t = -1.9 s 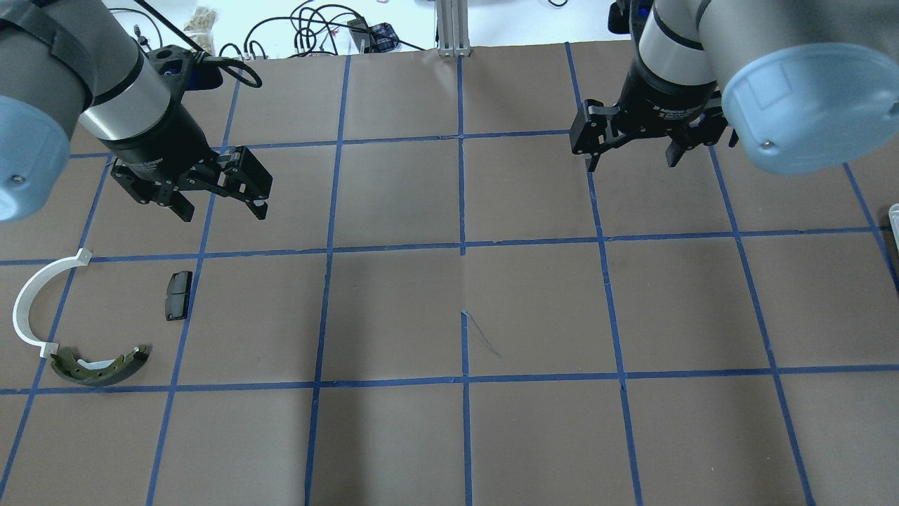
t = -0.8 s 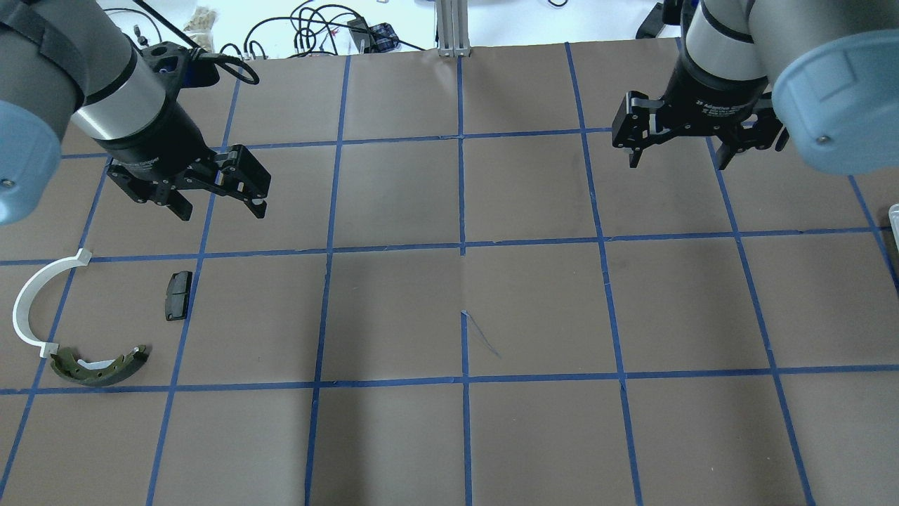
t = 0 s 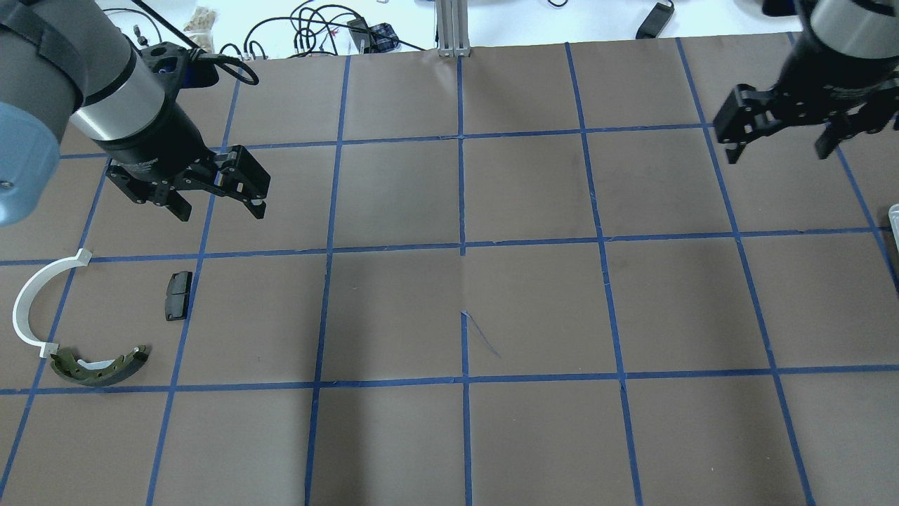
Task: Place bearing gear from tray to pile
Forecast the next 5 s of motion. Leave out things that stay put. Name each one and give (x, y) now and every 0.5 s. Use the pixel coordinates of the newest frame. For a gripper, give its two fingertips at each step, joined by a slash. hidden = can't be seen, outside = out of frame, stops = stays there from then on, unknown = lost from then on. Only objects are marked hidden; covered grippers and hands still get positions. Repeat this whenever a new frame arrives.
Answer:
robot's right gripper: (731, 158)/(815, 154) outside outside outside outside outside outside outside outside (881, 149)/(888, 146) (655, 175)/(664, 173)

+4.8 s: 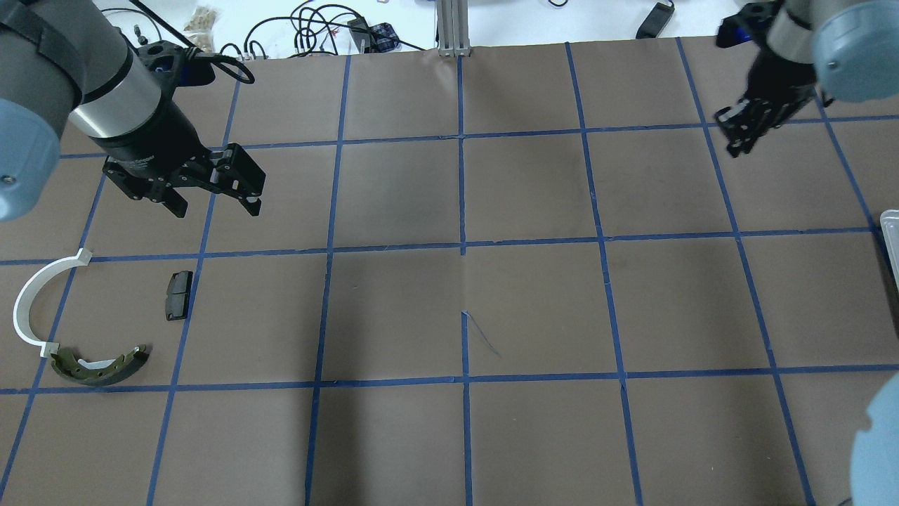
robot's left gripper: (189, 213)/(256, 211) (190, 214)/(257, 212) (190, 214)/(257, 212) (193, 214)/(259, 212) (197, 217)/(263, 215) (273, 240)/(334, 236) (342, 264)/(398, 260) (375, 271)/(429, 269) (399, 282)/(449, 282) (410, 287)/(458, 288) (429, 291)/(447, 291)
robot's right gripper: (735, 153)/(743, 150) (544, 217)/(553, 216) (451, 278)/(459, 278) (453, 258)/(484, 258) (546, 200)/(597, 191) (733, 184)/(786, 167) (895, 223)/outside outside outside outside outside

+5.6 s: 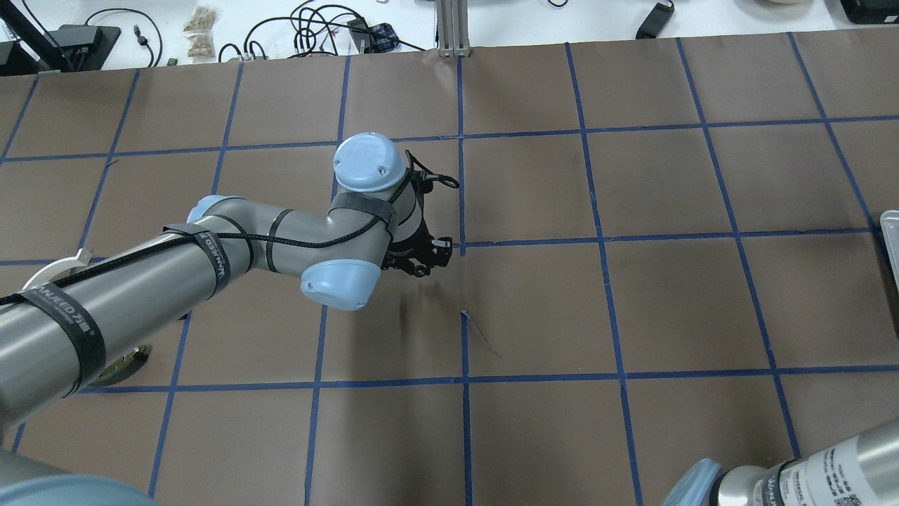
small black bearing gear: (420, 273) (345, 229) (224, 210) (154, 254) (120, 287) (130, 300) (133, 304) (136, 309) (138, 311) (138, 311) hidden
robot's left gripper: (411, 271)/(427, 270) (341, 226)/(357, 226) (219, 209)/(235, 209) (115, 255)/(130, 255) (118, 291)/(132, 291) (129, 300)/(142, 300) (124, 305)/(139, 305) (102, 286)/(146, 285) (189, 233)/(240, 231) (296, 240)/(349, 239) (362, 279)/(414, 274)
robot's right gripper: outside (795, 186)/(807, 180) (605, 210)/(619, 206) (451, 284)/(465, 284) (415, 298)/(440, 298) (452, 222)/(510, 217) (547, 162)/(624, 156) (616, 154)/(697, 147) (640, 156)/(719, 153) (636, 171)/(713, 167) (635, 171)/(711, 167)

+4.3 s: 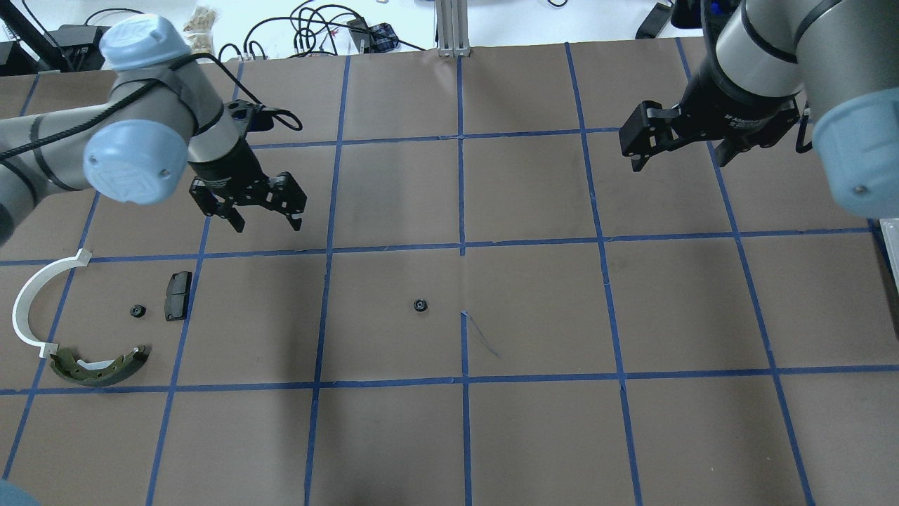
small black bearing gear: (420, 305) (420, 305) (420, 305) (420, 305) (420, 305) (419, 297) (357, 255) (266, 236) (158, 259) (110, 282) (108, 299)
robot's left gripper: (247, 230)/(299, 228) (334, 260)/(387, 257) (382, 296)/(432, 290) (396, 311)/(442, 305) (406, 312)/(437, 308) (415, 302)/(428, 300) (374, 256)/(387, 255) (251, 232)/(264, 230) (149, 259)/(162, 258) (105, 285)/(117, 283) (107, 302)/(118, 302)
robot's right gripper: (637, 164)/(715, 160) (635, 172)/(711, 168) (635, 169)/(711, 165) (633, 155)/(707, 150) (632, 119)/(705, 113) stops

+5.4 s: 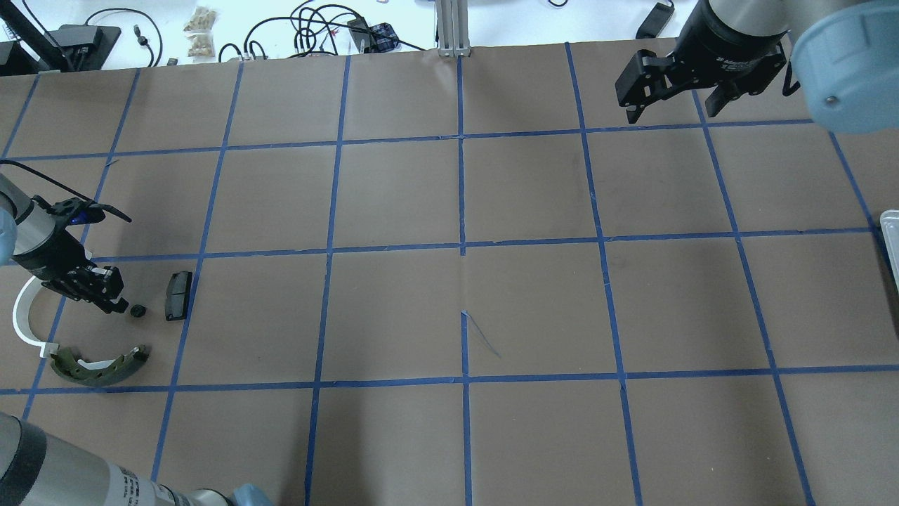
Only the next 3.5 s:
robot's left gripper: (114, 310)/(125, 309) (114, 310)/(125, 310) (96, 308)/(127, 307) (77, 271)/(124, 268) (122, 193)/(179, 194) (192, 176)/(252, 184) (204, 213)/(269, 218) (201, 227)/(268, 231)

